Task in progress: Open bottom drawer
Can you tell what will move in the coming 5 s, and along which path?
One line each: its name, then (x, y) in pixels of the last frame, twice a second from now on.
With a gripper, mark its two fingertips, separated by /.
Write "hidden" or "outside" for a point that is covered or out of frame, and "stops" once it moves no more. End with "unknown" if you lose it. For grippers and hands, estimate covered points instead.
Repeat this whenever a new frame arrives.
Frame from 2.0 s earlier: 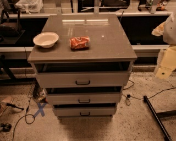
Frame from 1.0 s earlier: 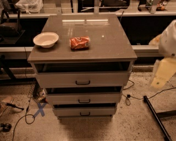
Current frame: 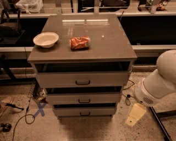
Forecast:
robot gripper with yellow fingers: (128, 126)/(132, 87) (124, 127)/(130, 91) (115, 131)/(124, 101) (110, 135)/(121, 111) (109, 133)/(120, 111) (105, 131)/(117, 110) (100, 128)/(112, 109) (97, 127)/(107, 108) (95, 126)/(106, 108) (94, 126)/(105, 107) (95, 125)/(105, 107)

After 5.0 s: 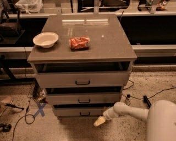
robot gripper with yellow fingers: (95, 125)/(105, 107) (94, 123)/(104, 106) (94, 121)/(103, 104) (94, 119)/(101, 107) (95, 117)/(99, 109) (95, 116)/(97, 111) (95, 115)/(97, 110) (94, 117)/(100, 107) (93, 122)/(101, 105) (93, 125)/(98, 106) (93, 121)/(96, 108)

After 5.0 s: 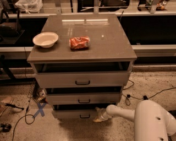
grey drawer with black handle: (84, 112) (84, 115) (84, 115) (84, 115) (84, 115) (84, 116) (84, 118) stops
robot gripper with yellow fingers: (93, 121)/(96, 108) (94, 121)/(95, 111) (95, 130)/(96, 107) (95, 129)/(97, 107) (96, 127)/(98, 111) (98, 125)/(99, 116) (100, 127)/(101, 120) (101, 129)/(101, 122) (100, 129)/(101, 122) (100, 129)/(101, 122) (101, 129)/(102, 119)

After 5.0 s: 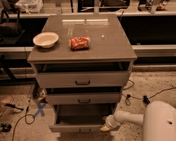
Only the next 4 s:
grey drawer with black handle: (84, 118) (84, 118) (84, 118) (85, 118) (85, 120) (85, 123) (85, 124) stops
robot gripper with yellow fingers: (101, 129)/(102, 119) (101, 136)/(104, 114) (102, 140)/(103, 116) (102, 137)/(103, 120) (103, 134)/(105, 125) (104, 138)/(105, 131) (105, 139)/(105, 132) (105, 140)/(105, 132) (107, 140)/(105, 133)

